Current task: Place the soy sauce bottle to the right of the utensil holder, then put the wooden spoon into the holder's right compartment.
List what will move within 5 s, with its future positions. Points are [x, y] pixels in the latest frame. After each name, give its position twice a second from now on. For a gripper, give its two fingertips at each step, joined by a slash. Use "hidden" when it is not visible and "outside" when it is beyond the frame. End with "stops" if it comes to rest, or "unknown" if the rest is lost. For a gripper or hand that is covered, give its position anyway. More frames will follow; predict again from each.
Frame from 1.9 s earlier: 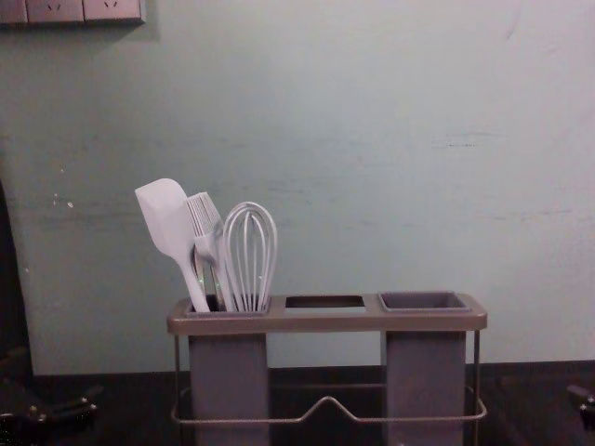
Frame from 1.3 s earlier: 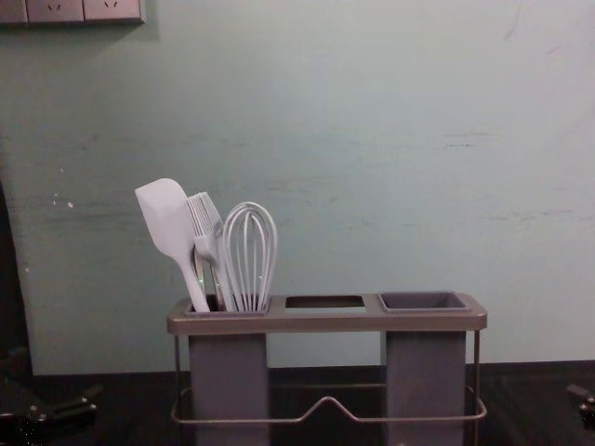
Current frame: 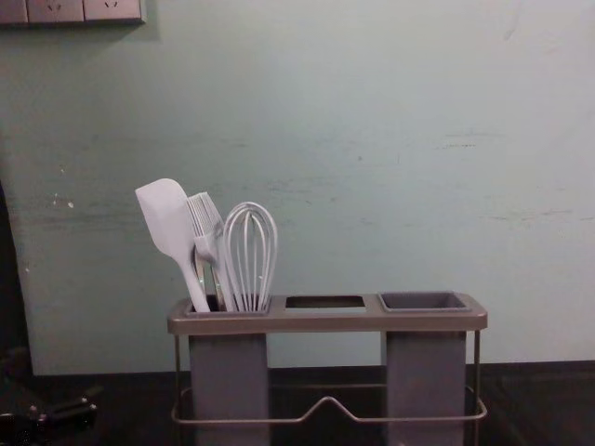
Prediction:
soy sauce bottle with red cap: hidden hidden hidden hidden hidden hidden hidden hidden hidden [589, 405] [582, 383]
right gripper: outside outside outside outside [569, 394]/[593, 372] [570, 391]/[593, 369] [572, 381]/[593, 361] [576, 362]/[593, 346] [579, 343]/[593, 331] [576, 326]/[593, 317] [565, 305]/[593, 296]

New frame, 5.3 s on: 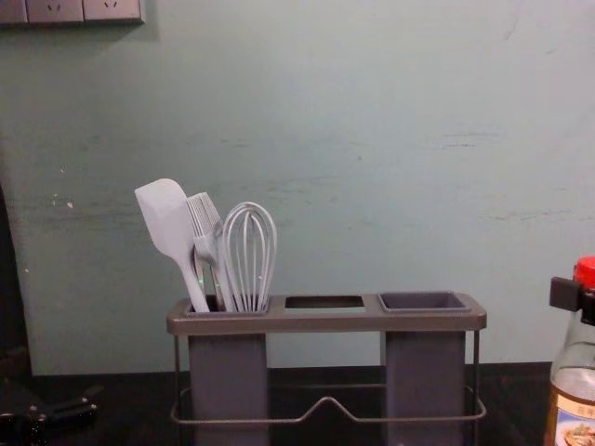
soy sauce bottle with red cap: [578, 370] [563, 372] [539, 370] [530, 373] [534, 375] [527, 378] stops
right gripper: [558, 293]/[593, 283] [532, 303]/[575, 292] [509, 301]/[553, 289] [500, 305]/[545, 293] [504, 308]/[549, 296] [504, 279]/[551, 256] [504, 290]/[566, 253] [457, 435]/[525, 376] outside outside outside

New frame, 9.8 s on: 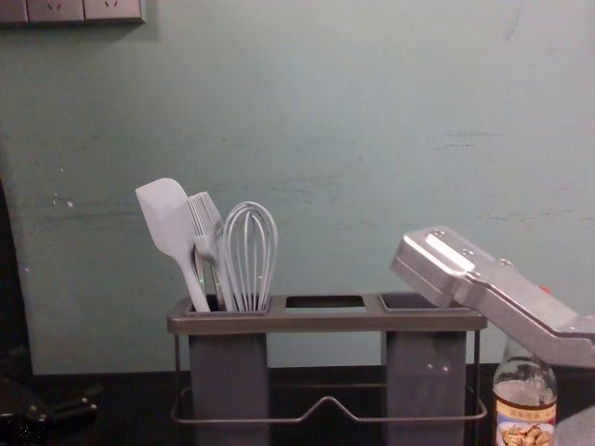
wooden spoon: hidden hidden [502, 405] [546, 359] [554, 346] [567, 207] [528, 142] [469, 127] [459, 148] [462, 176] [440, 180]
right gripper: outside outside [432, 412]/[513, 348] [466, 330]/[553, 276] [472, 311]/[561, 258] [485, 162]/[581, 117] [451, 72]/[556, 25] [398, 57]/[494, 14] [389, 80]/[478, 38] [392, 109]/[475, 67] [373, 114]/[449, 74]

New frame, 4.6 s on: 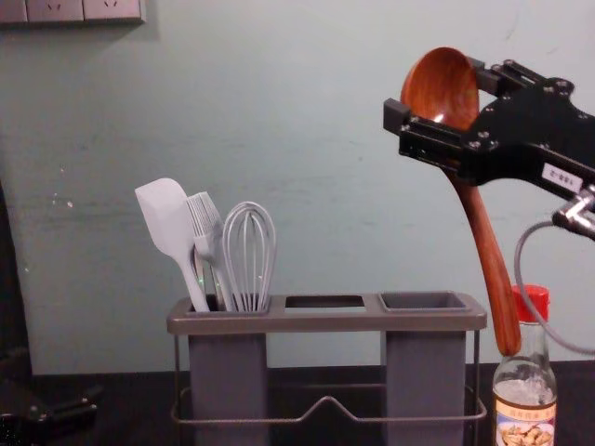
wooden spoon: [463, 182] [435, 180] [406, 177] [399, 209] [405, 264] [409, 277] [403, 304] [401, 310] stops
right gripper: [392, 115]/[474, 72] [368, 114]/[443, 74] [343, 113]/[412, 76] [337, 147]/[403, 110] [343, 205]/[408, 165] [351, 214]/[416, 174] [353, 188]/[425, 145] [416, 206]/[499, 159] outside outside outside

